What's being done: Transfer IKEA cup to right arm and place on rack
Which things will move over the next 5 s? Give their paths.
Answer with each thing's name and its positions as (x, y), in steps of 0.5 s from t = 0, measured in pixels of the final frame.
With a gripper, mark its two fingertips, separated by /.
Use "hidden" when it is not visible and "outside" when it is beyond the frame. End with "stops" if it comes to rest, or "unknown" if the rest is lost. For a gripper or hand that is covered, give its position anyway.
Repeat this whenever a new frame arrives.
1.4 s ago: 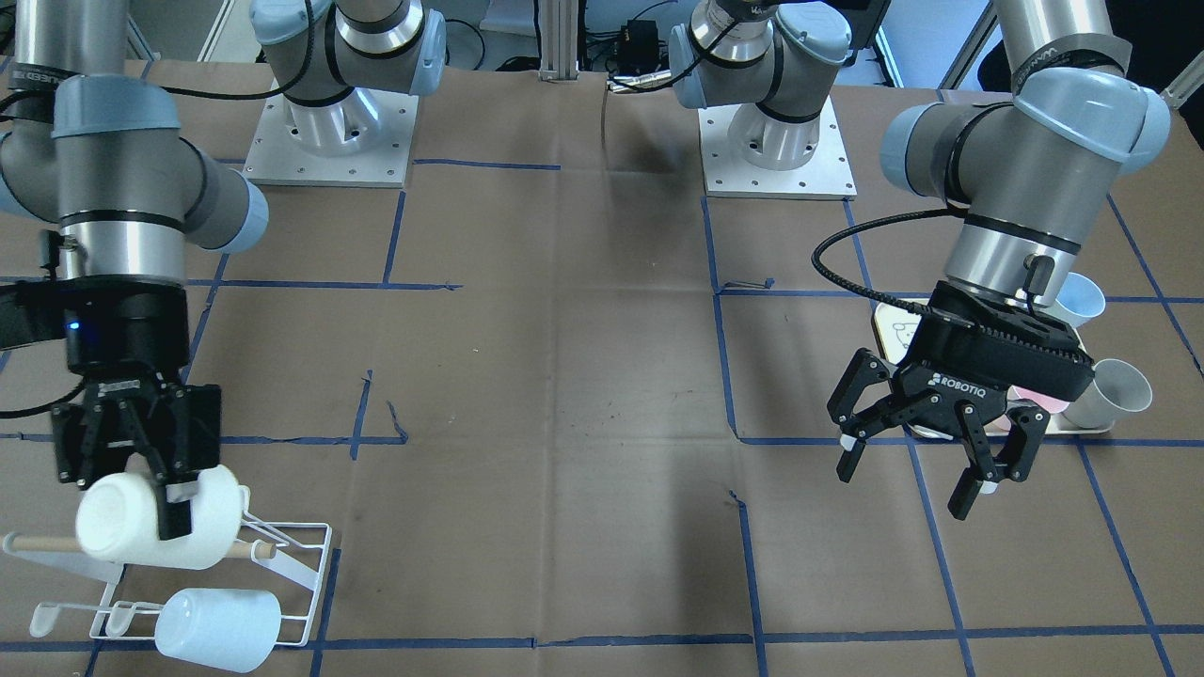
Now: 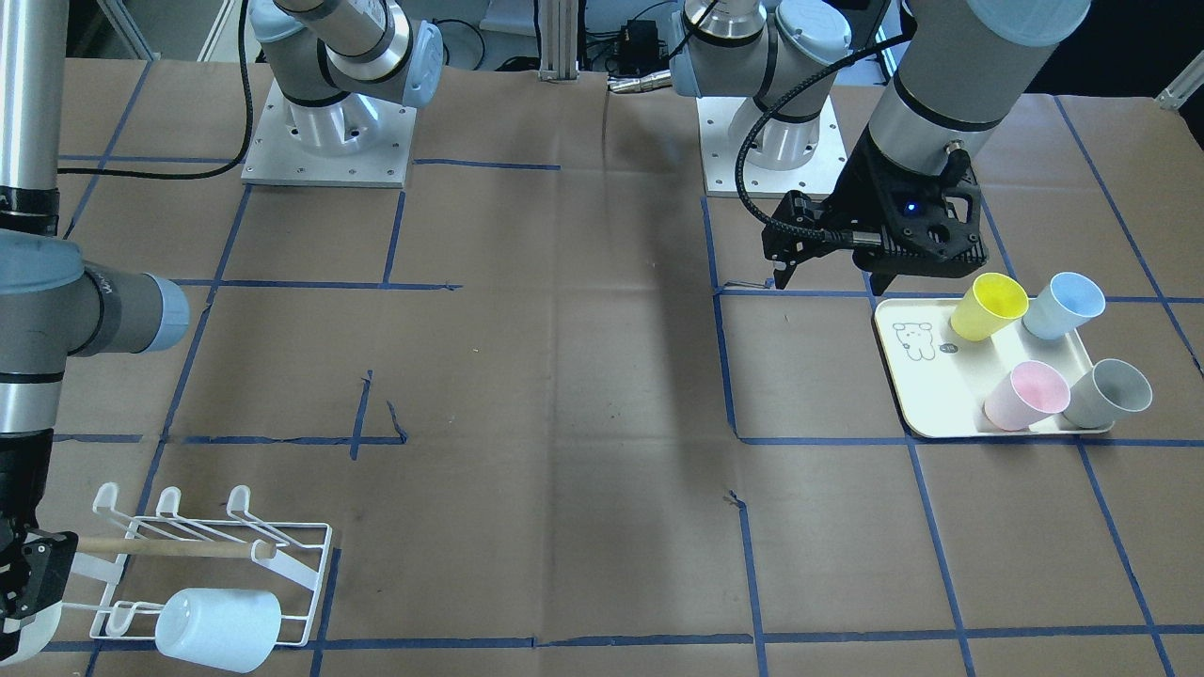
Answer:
white cup: (9, 630) (35, 626) (62, 623) (78, 622) stops
robot's left gripper: (870, 289)/(783, 284) (873, 294)/(786, 290) (897, 290)/(807, 290) (889, 289)/(799, 288) stops
robot's right gripper: outside (31, 644)/outside (40, 641)/outside (40, 632)/outside (54, 589)/outside (175, 511)/(63, 508) (277, 426)/(168, 431) (311, 313)/(211, 319) (339, 248)/(238, 250) (363, 240)/(262, 242) (356, 216)/(255, 215)

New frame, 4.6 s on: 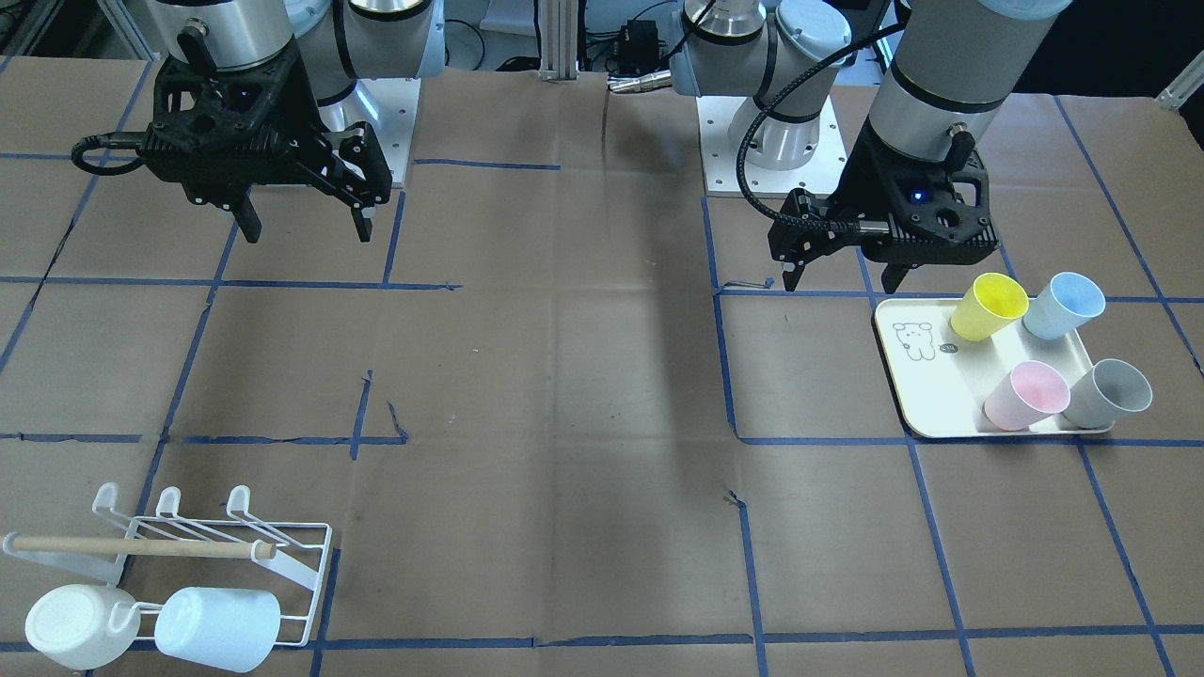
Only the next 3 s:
robot's right gripper: (363, 236)/(263, 237) (349, 214)/(248, 211) (352, 216)/(252, 214) stops

